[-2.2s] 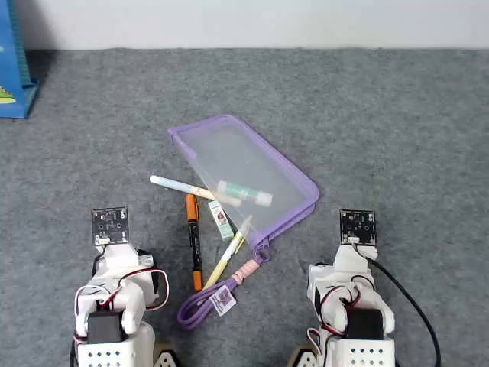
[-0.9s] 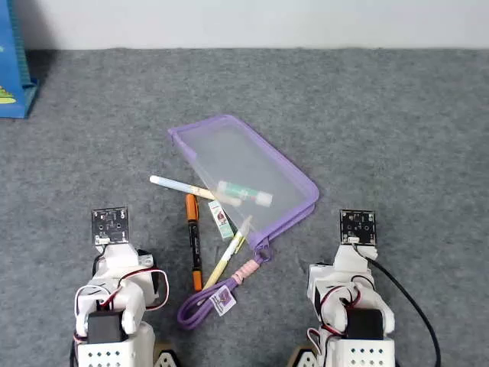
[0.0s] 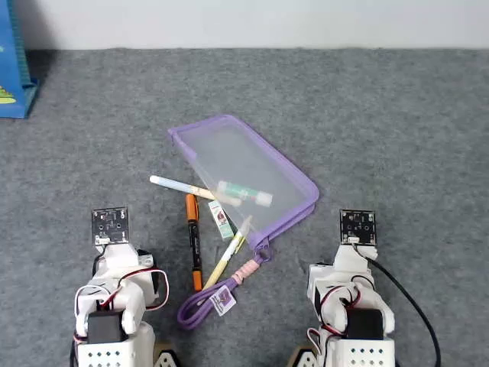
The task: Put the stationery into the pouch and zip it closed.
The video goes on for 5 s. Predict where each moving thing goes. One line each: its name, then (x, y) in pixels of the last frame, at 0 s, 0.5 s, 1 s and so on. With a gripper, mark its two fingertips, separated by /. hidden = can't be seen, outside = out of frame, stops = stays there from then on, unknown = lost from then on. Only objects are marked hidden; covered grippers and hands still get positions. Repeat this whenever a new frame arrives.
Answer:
right gripper: (329, 265)/(338, 265) (329, 265)/(338, 265) (328, 256)/(337, 256) (327, 246)/(337, 246) (307, 238)/(328, 237) (286, 237)/(313, 235) (269, 245)/(294, 244) (253, 253)/(275, 253) (247, 255)/(259, 254) (248, 251)/(257, 250) (248, 245)/(257, 243)

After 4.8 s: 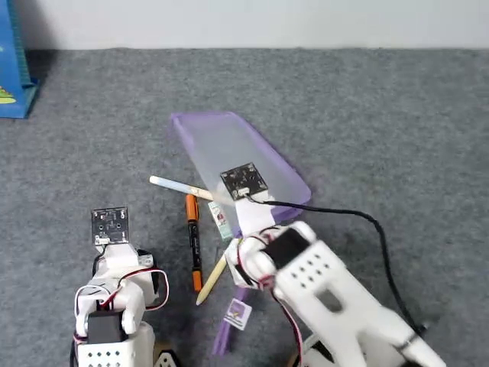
purple mesh zipper pouch: (239, 171) (241, 177) (244, 182) (246, 187) (243, 190) (239, 193) (237, 195) (236, 193) (235, 191) (244, 194) (253, 198)
left gripper: (128, 254)/(138, 252) (125, 243)/(133, 241) (121, 232)/(128, 231) (118, 222)/(124, 220) (142, 225)/(162, 231) (167, 229)/(201, 243) (189, 231)/(231, 249) (196, 230)/(223, 239) (194, 228)/(204, 232) (182, 220)/(190, 220) (188, 221)/(203, 225)
right gripper: (248, 245)/(257, 244) (250, 243)/(259, 241) (252, 241)/(260, 238) (254, 239)/(262, 236) (248, 241)/(255, 237) (241, 244)/(248, 239) (235, 246)/(242, 241) (233, 247)/(240, 243) (241, 250)/(248, 246) (275, 240)/(282, 235) (293, 239)/(302, 233)

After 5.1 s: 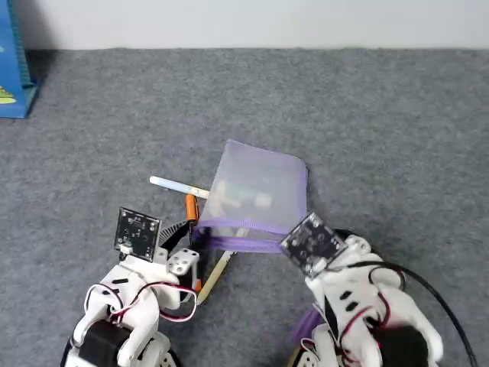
purple mesh zipper pouch: (255, 199) (258, 202) (231, 190) (197, 174) (168, 170) (160, 213) (151, 212) (144, 224) (126, 225) stops
green and white glue stick: (244, 194) (244, 194) (244, 194) (244, 194) (244, 194) (244, 194) (244, 194) (244, 194) (244, 194) (244, 199) (243, 204)
blue and cream pen: (195, 191) (195, 191) (195, 191) (195, 191) (195, 191) (195, 191) (195, 191) (195, 191) (195, 191) (196, 186) (197, 181)
left gripper: (192, 222)/(209, 229) (195, 226)/(222, 239) (166, 214)/(189, 227) (129, 198)/(145, 209) (100, 191)/(109, 200) (101, 221)/(109, 226) (90, 222)/(100, 225) (81, 225)/(89, 226) (65, 232)/(73, 231) (67, 234)/(75, 233) (68, 236)/(77, 235)
right gripper: (294, 241)/(304, 234) (294, 254)/(320, 237) (300, 254)/(342, 231) (307, 252)/(364, 224) (313, 246)/(381, 218) (315, 225)/(374, 212) (294, 216)/(344, 201) (277, 209)/(319, 194) (239, 205)/(269, 187) (238, 206)/(261, 191) (236, 206)/(252, 195)

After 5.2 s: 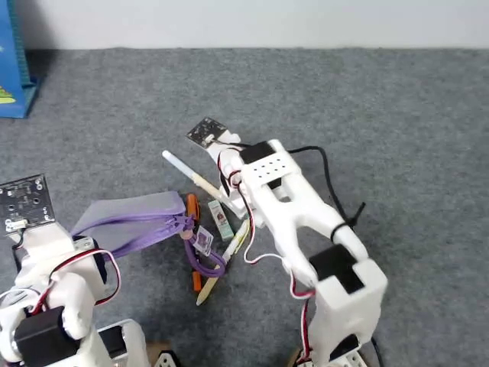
purple mesh zipper pouch: (129, 223) (127, 221) (122, 222) (122, 206) (123, 204) (123, 203) stops
green and white glue stick: (243, 206) (237, 213) (212, 213) (164, 192) (139, 179) (117, 170) (116, 167) (107, 197) (98, 217) stops
left gripper: (69, 236)/(77, 236) (66, 236)/(74, 234) (63, 231)/(71, 229) (70, 209)/(77, 209) (69, 206)/(77, 207) stops
right gripper: (235, 206)/(249, 196) (232, 221)/(247, 210) (202, 229)/(225, 206) (154, 213)/(177, 190) (127, 196)/(151, 175) (106, 183)/(128, 164) (102, 178)/(131, 158) (122, 183)/(156, 153) (186, 203)/(224, 181) (226, 224)/(268, 218) (231, 235)/(267, 232)

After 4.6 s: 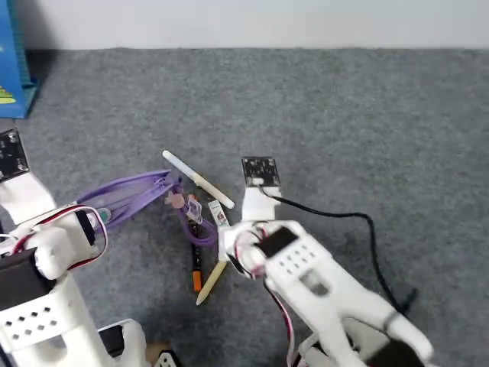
yellow pen: (225, 260) (225, 261) (226, 267) (235, 245) (240, 203) (227, 200) (193, 190) (150, 169) (136, 162) (136, 178) (137, 193)
white and green eraser: (221, 220) (220, 218) (215, 212) (213, 211) (212, 212) (212, 212) (212, 212) hidden hidden hidden hidden
right gripper: (228, 229)/(270, 226) (233, 234)/(265, 231) (239, 230)/(256, 230) (247, 210)/(258, 211) (252, 174)/(263, 174) (248, 165)/(259, 160) (210, 142)/(221, 135) (153, 109)/(164, 103) (147, 110)/(160, 103) (171, 143)/(193, 132) (196, 177)/(226, 161)

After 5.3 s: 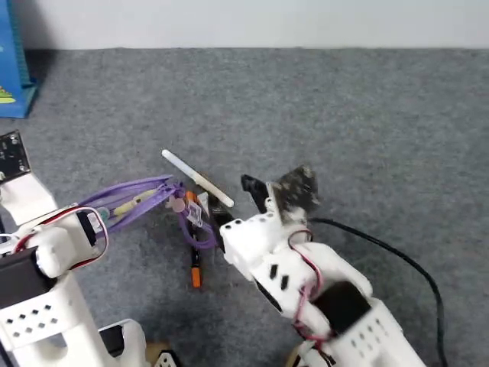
white and green eraser: (212, 212) hidden hidden hidden hidden hidden (205, 210) (138, 196) (135, 193) (132, 190) (129, 188)
blue and cream pen: (198, 178) (196, 178) (195, 177) (187, 176) stops
right gripper: (209, 194)/(244, 177) (204, 206)/(237, 188) (200, 218)/(231, 199) (200, 220)/(222, 205) (213, 223)/(227, 213) (216, 225)/(231, 213) (191, 216)/(210, 198) (125, 200)/(142, 180) (121, 198)/(142, 173) (118, 197)/(142, 167) (115, 196)/(141, 162)

